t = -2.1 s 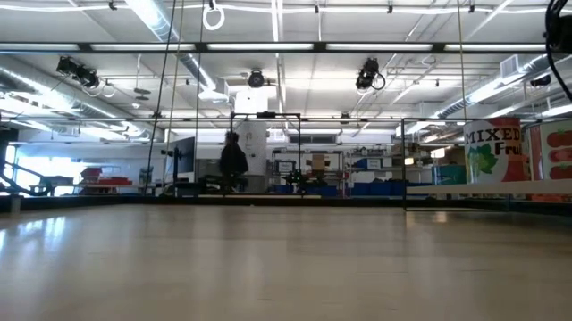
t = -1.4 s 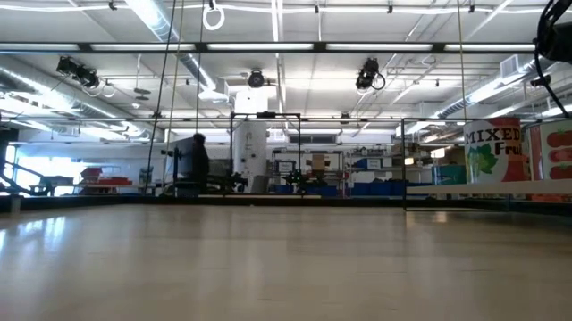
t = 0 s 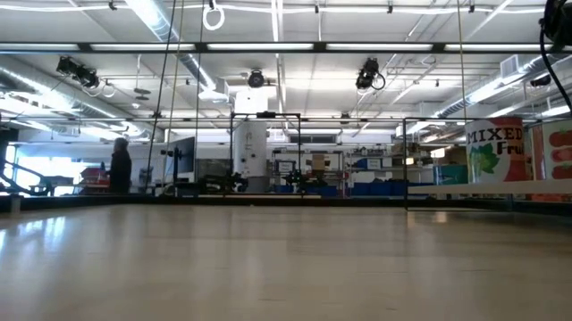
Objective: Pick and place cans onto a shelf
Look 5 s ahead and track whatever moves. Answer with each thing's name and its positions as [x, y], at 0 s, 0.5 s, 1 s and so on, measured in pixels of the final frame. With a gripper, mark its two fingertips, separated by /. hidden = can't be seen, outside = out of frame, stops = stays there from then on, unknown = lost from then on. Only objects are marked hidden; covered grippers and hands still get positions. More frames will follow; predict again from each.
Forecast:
robot's left gripper: outside outside outside outside outside outside outside [301, 8]/outside [236, 49]/[237, 29] [191, 43]/[185, 24] [189, 33]/[178, 12]

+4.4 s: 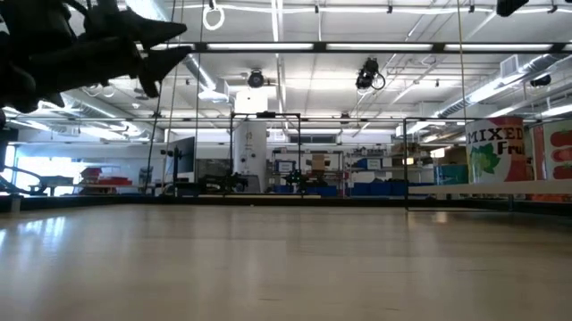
robot's left gripper: [193, 51]/[189, 32] [190, 37]/[180, 18] [187, 27]/[176, 6] [182, 25]/[172, 6] [165, 25]/[152, 4] [148, 31]/[133, 11] [148, 49]/[132, 31] [147, 78]/[130, 64] stops
robot's right gripper: outside outside outside outside outside outside outside [478, 15]/[471, 21] [463, 63]/[459, 67] stops

